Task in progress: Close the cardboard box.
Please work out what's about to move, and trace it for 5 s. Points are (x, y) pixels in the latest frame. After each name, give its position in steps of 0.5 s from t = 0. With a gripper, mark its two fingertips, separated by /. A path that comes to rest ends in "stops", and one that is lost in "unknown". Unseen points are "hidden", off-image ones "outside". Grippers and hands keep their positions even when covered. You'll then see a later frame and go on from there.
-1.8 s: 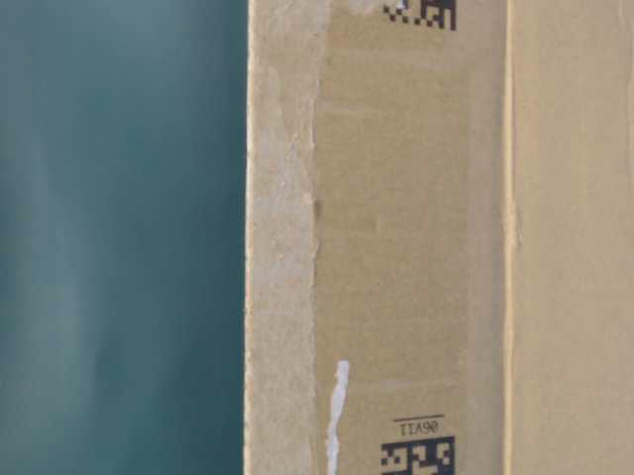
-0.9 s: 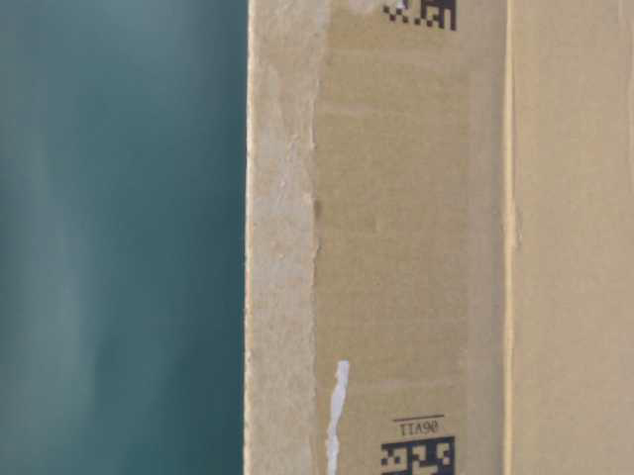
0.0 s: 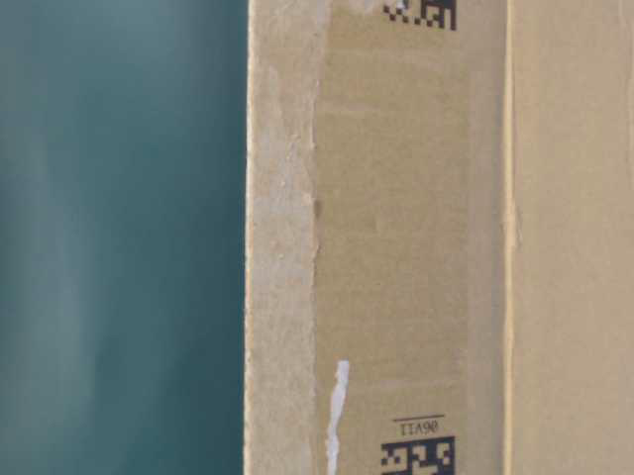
cardboard box: (441, 237) (441, 237) (441, 237) (441, 237) (441, 237) (441, 237) (441, 237) (441, 237) (439, 237) (448, 239) (495, 241)
left gripper: outside outside outside (346, 244)/(346, 244) (360, 192)/(360, 192) (382, 183)/(382, 183) (396, 176)/(396, 176) (399, 175)/(399, 175) (400, 176)/(400, 176) (400, 176)/(400, 176) (397, 171)/(406, 173)
right gripper: outside outside outside outside outside outside (193, 48)/(207, 46) outside outside (306, 51)/(323, 45) (413, 91)/(427, 84)

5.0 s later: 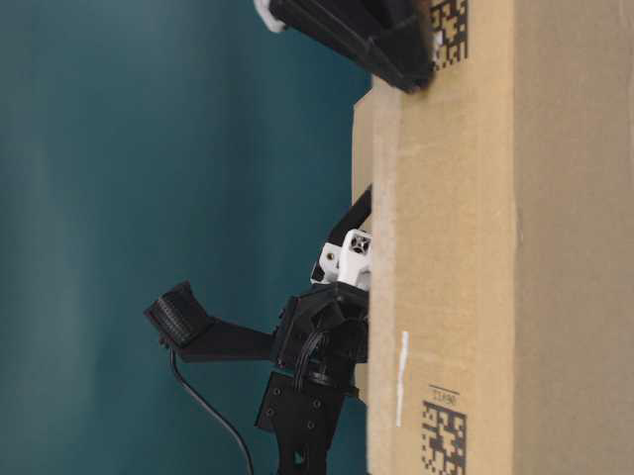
cardboard box: (495, 241) (499, 241) (492, 241) (485, 241) (483, 241) (473, 241) (469, 241) (481, 241) (514, 241) stops
left gripper: (397, 171)/(406, 173) (397, 168)/(407, 171) (334, 200)/(343, 203) (271, 232)/(278, 235) (295, 246)/(297, 259) (287, 244)/(288, 255) (289, 277)/(290, 287) (322, 317)/(324, 327) (391, 345)/(398, 354) (403, 343)/(411, 350) (385, 344)/(396, 353)
right gripper: (412, 91)/(427, 84) (451, 110)/(465, 102) (451, 110)/(465, 102) (451, 110)/(465, 102) (451, 110)/(465, 102) (450, 111)/(464, 103) (449, 112)/(463, 104) (446, 109)/(460, 101) (440, 100)/(454, 93) (418, 115)/(431, 107) (409, 128)/(419, 122)

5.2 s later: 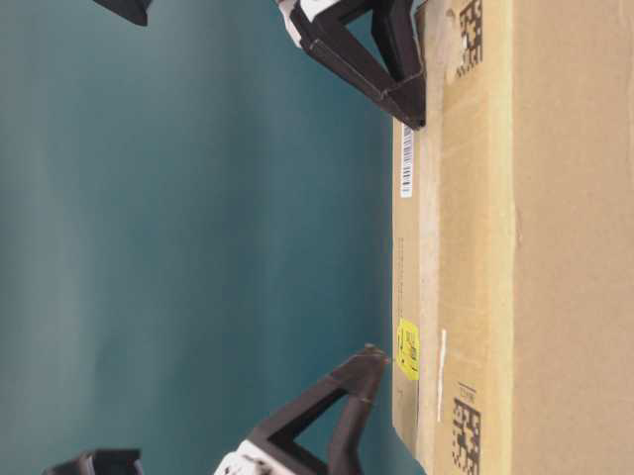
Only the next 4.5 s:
left gripper: (371, 345)/(386, 356) (344, 371)/(363, 380) (390, 360)/(405, 368) (417, 353)/(431, 361) stops

